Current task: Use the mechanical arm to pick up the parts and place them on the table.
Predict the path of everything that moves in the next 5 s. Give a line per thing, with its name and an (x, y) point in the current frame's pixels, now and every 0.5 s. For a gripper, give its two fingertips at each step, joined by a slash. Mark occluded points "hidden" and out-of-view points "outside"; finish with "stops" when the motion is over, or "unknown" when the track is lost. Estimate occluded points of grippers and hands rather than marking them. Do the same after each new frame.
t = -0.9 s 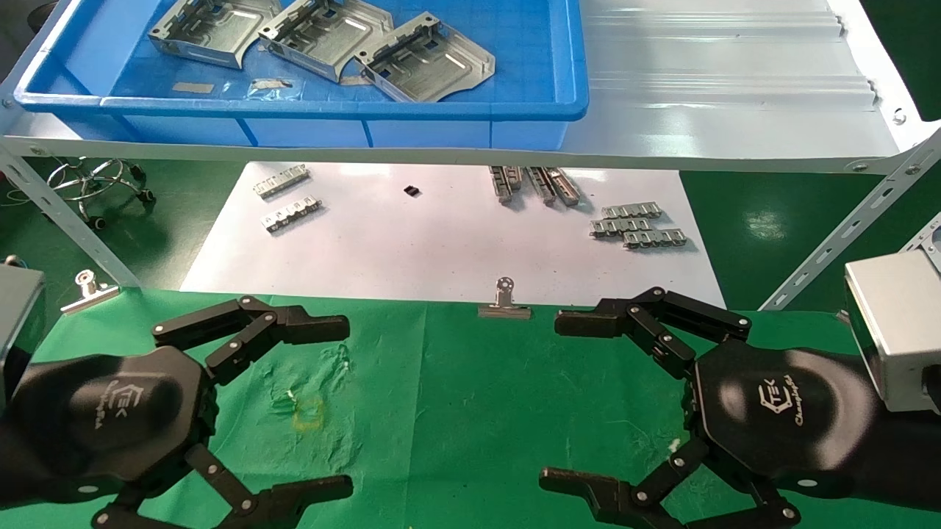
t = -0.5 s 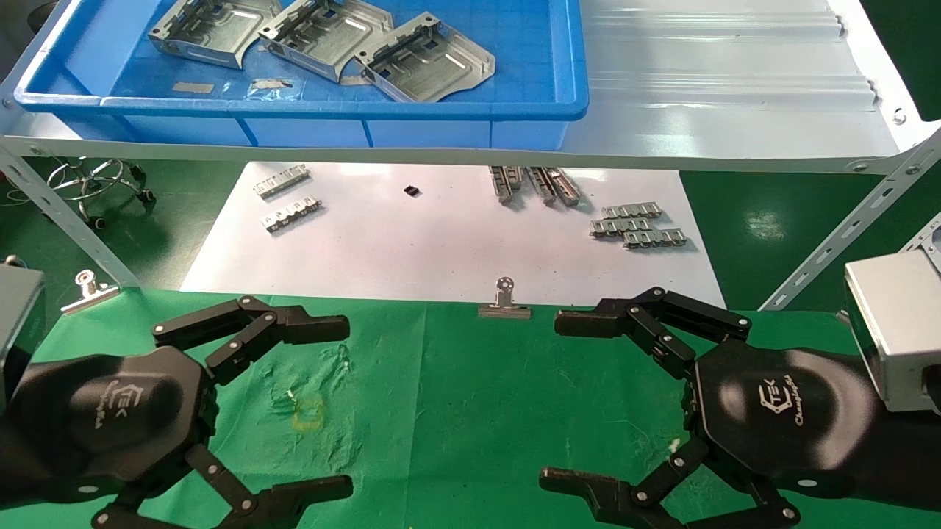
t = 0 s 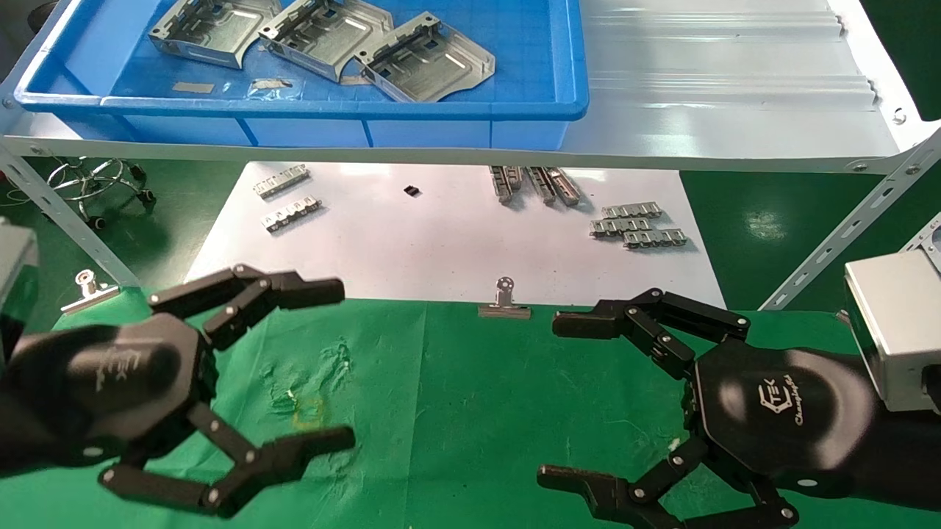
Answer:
stamped metal bracket: (326, 35) (326, 35) (326, 35) (326, 35) (326, 35) (326, 35) (323, 32) (304, 13) (313, 58) (305, 301) (295, 426)
left gripper: (343, 291)/(353, 438) (315, 104)/(359, 188) (312, 12)/(346, 45) (313, 4)/(327, 19) (306, 10)/(314, 24) (310, 9)/(309, 24) (309, 6)/(306, 15) outside (338, 6)/(350, 19) (311, 225)/(318, 246) (306, 361)/(309, 384)
right gripper: (554, 325)/(538, 475) (539, 342)/(526, 446) (527, 365)/(520, 415) (523, 378)/(520, 399) stops

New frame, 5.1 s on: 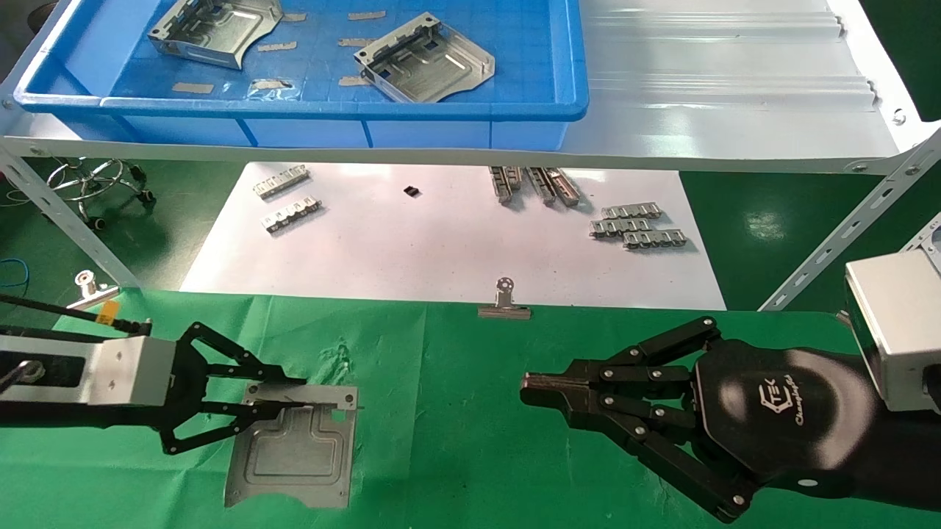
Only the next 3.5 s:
stamped metal bracket: (294, 444) (297, 425) stops
left gripper: (306, 382)/(309, 404) (303, 372)/(306, 391) (301, 361)/(303, 388) (302, 339)/(304, 385) (313, 324)/(317, 399) (327, 307)/(336, 408) (337, 304)/(348, 423) (343, 309)/(351, 438)
right gripper: (522, 382)/(520, 394) (522, 382)/(520, 394) (522, 382)/(520, 394) (522, 382)/(520, 394) (523, 377)/(520, 400) (529, 358)/(521, 423) (543, 334)/(529, 456) (553, 325)/(537, 472)

